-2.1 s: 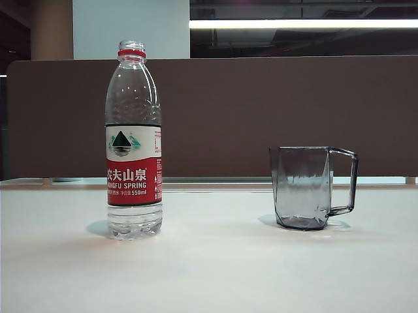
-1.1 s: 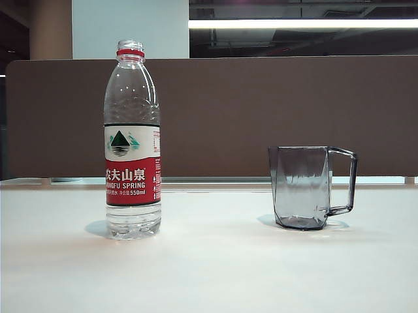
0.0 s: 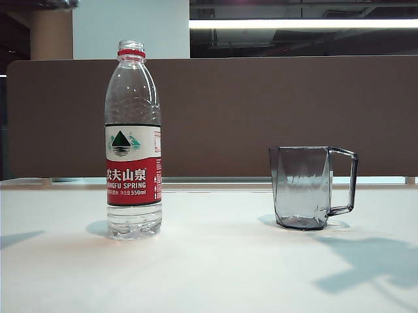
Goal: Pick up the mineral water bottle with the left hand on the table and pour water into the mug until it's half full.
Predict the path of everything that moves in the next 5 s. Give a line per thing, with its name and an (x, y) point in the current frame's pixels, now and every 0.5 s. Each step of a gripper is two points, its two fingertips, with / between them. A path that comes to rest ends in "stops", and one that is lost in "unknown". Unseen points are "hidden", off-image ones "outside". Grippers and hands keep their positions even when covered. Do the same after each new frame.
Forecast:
robot's left gripper: (72, 2)/outside (71, 25)/(76, 21) (48, 71)/(97, 42) (65, 83)/(112, 59) (105, 105)/(151, 88) (92, 109)/(138, 97) (102, 108)/(148, 95) (112, 124)/(157, 114) (121, 138)/(166, 130) (126, 145)/(171, 138) (130, 145)/(175, 138)

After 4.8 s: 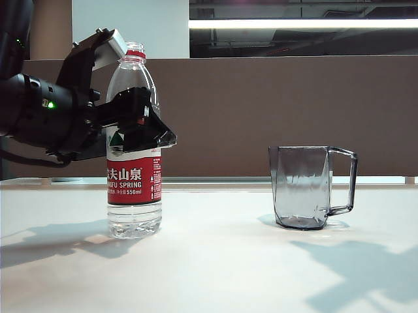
clear water bottle with red label: (134, 143) (135, 143) (136, 143) (141, 140) (173, 122) (193, 127) (218, 132) (235, 138) (237, 143) (238, 141) (244, 135)
robot's left gripper: (130, 147)/(175, 141) (133, 144)/(171, 138) (141, 143)/(162, 140) (147, 138)/(167, 136) (175, 120)/(194, 119) (195, 126)/(213, 127) (226, 127)/(244, 129) (236, 132)/(254, 138) (238, 139)/(255, 147) (240, 137)/(254, 150) (249, 128)/(263, 141)
robot's right gripper: outside outside outside (340, 8)/(340, 8) (357, 23)/(357, 23) (358, 24)/(358, 24) stops

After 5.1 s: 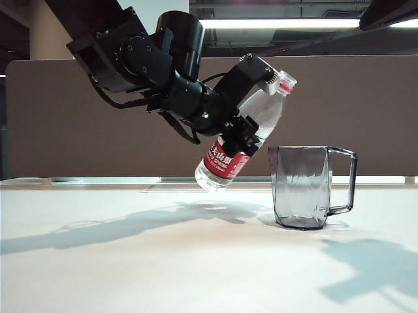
robot's left gripper: (248, 130)/(261, 143) (249, 129)/(259, 144) (249, 131)/(259, 147) (249, 130)/(259, 146) (250, 129)/(257, 147) (250, 131)/(256, 149) (246, 125)/(251, 144) stops

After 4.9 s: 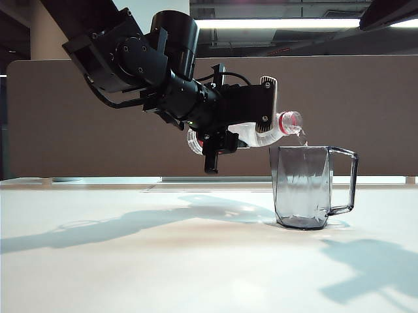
clear water bottle with red label: (242, 132) (242, 131) (243, 124) (243, 125) stops
robot's left gripper: (250, 123)/(249, 145) (250, 123)/(249, 145) (251, 114)/(250, 136) (251, 116)/(250, 138) stops

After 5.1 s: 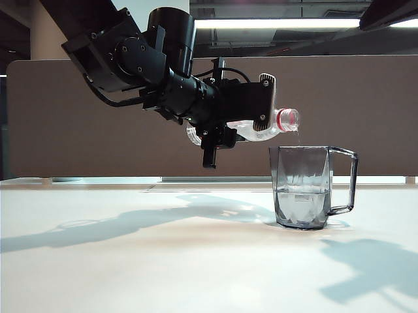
clear water bottle with red label: (240, 126) (240, 126) (240, 126) (239, 125) (227, 121) (199, 103) (188, 99) (153, 98) (131, 123) (127, 137) (128, 142)
robot's left gripper: (249, 117)/(247, 138) (249, 117)/(247, 139) (249, 117)/(247, 139) (248, 117)/(249, 138) (229, 120)/(238, 136) (203, 101)/(217, 110) (190, 98)/(207, 100) (155, 97)/(173, 97) (131, 123)/(151, 122) (129, 134)/(148, 133) (130, 143)/(150, 142)

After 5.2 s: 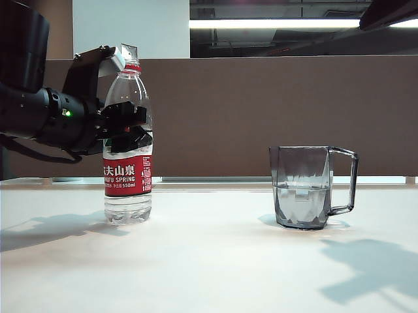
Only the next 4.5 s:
robot's left gripper: (130, 143)/(150, 142) (120, 144)/(162, 141) (117, 133)/(160, 129) (103, 133)/(147, 128) (84, 99)/(107, 93) outside outside outside outside outside

